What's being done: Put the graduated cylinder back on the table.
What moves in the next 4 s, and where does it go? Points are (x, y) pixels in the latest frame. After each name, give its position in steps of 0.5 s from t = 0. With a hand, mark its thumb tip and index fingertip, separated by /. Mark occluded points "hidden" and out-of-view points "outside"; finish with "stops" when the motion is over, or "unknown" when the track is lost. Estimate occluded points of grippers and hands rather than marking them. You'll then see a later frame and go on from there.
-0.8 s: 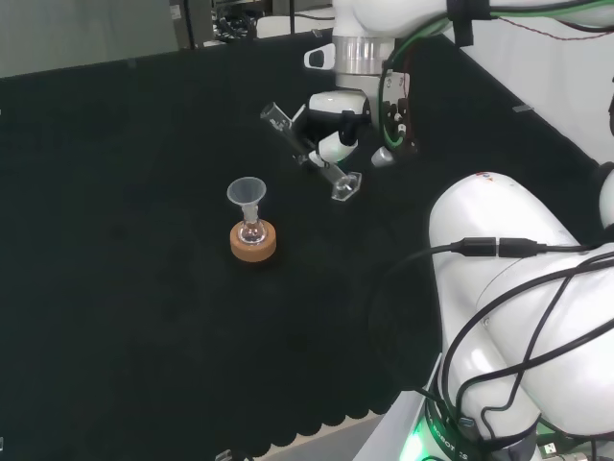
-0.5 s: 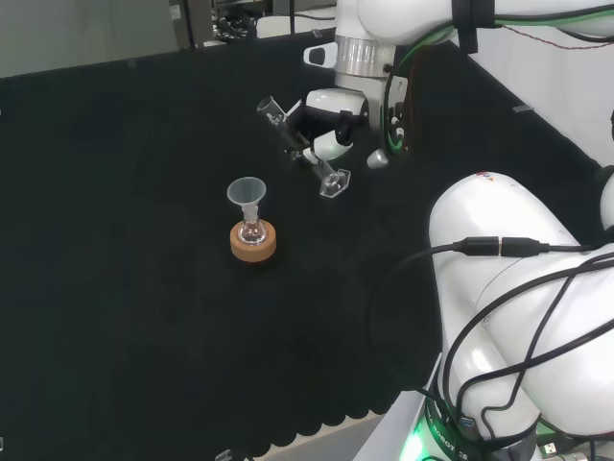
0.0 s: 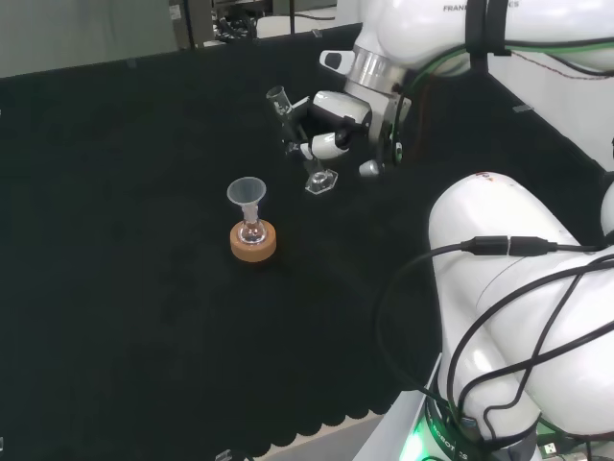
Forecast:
clear glass graduated cylinder: (299, 140) (295, 137) (292, 134) (286, 137) stops
white and black robot hand: (290, 151)/(285, 129) (286, 147)/(282, 128) (282, 143)/(278, 128) (277, 145)/(273, 129) (273, 148)/(269, 129) (273, 151)/(267, 129) (275, 151)/(268, 124) (282, 140)/(277, 101) (289, 128)/(286, 78)

